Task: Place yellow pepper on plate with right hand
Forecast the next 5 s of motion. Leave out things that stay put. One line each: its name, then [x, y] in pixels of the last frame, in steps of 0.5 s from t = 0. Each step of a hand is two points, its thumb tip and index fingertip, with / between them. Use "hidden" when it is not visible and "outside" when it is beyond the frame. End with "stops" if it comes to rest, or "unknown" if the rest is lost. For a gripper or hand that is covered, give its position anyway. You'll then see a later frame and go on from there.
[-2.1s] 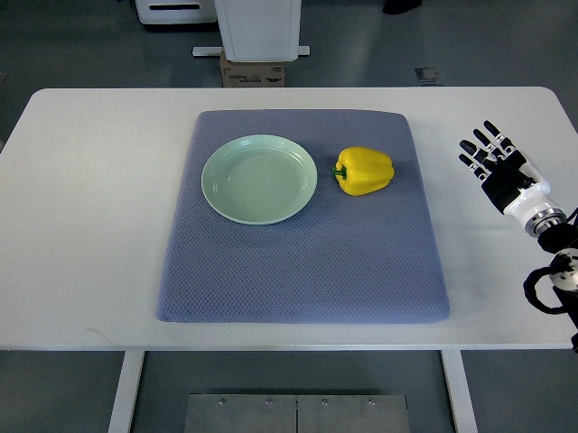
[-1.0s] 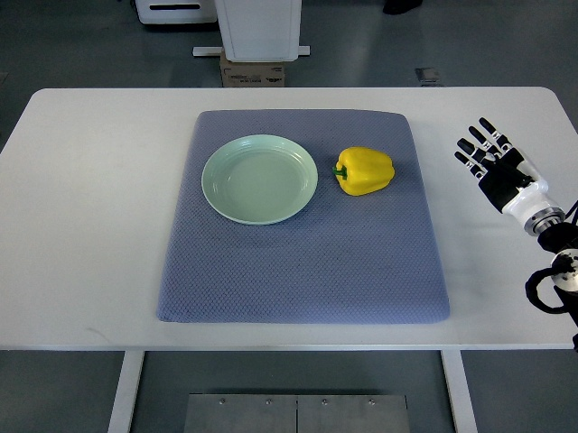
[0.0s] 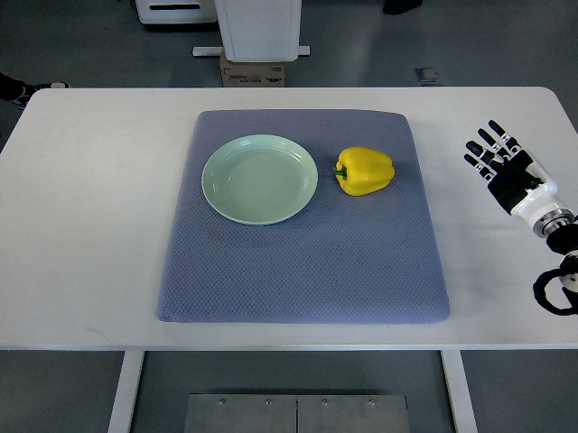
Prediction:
right robot hand: [468, 143]/[490, 122] [463, 146]/[483, 121] [426, 152]/[446, 109] [394, 152]/[410, 90] [375, 162]/[382, 95] [359, 176]/[357, 105] [343, 189]/[331, 115] [356, 193]/[342, 122] [357, 197]/[340, 132] [354, 198]/[336, 142] [351, 195]/[338, 150]

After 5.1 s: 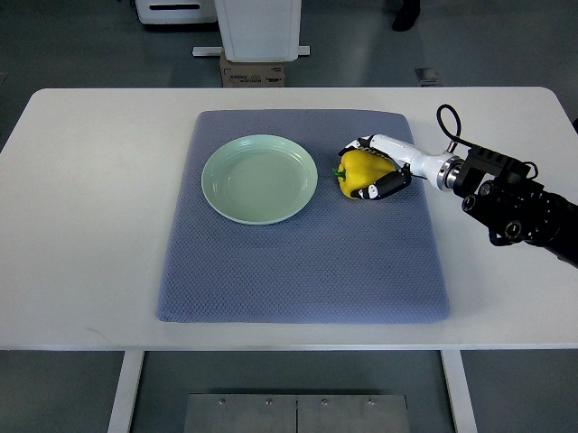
yellow bell pepper: [366, 173] [344, 145] [312, 140] [288, 159] [276, 177] [276, 185] [276, 189] stops
right robot hand: [350, 194]/[340, 152] [330, 166]/[318, 123] [298, 162]/[284, 118] [276, 181]/[259, 138] [265, 200]/[247, 158] [266, 205]/[245, 157] [270, 214]/[247, 137] [288, 179]/[290, 107] [308, 144]/[333, 78] [347, 134]/[378, 85] [386, 125]/[423, 92]

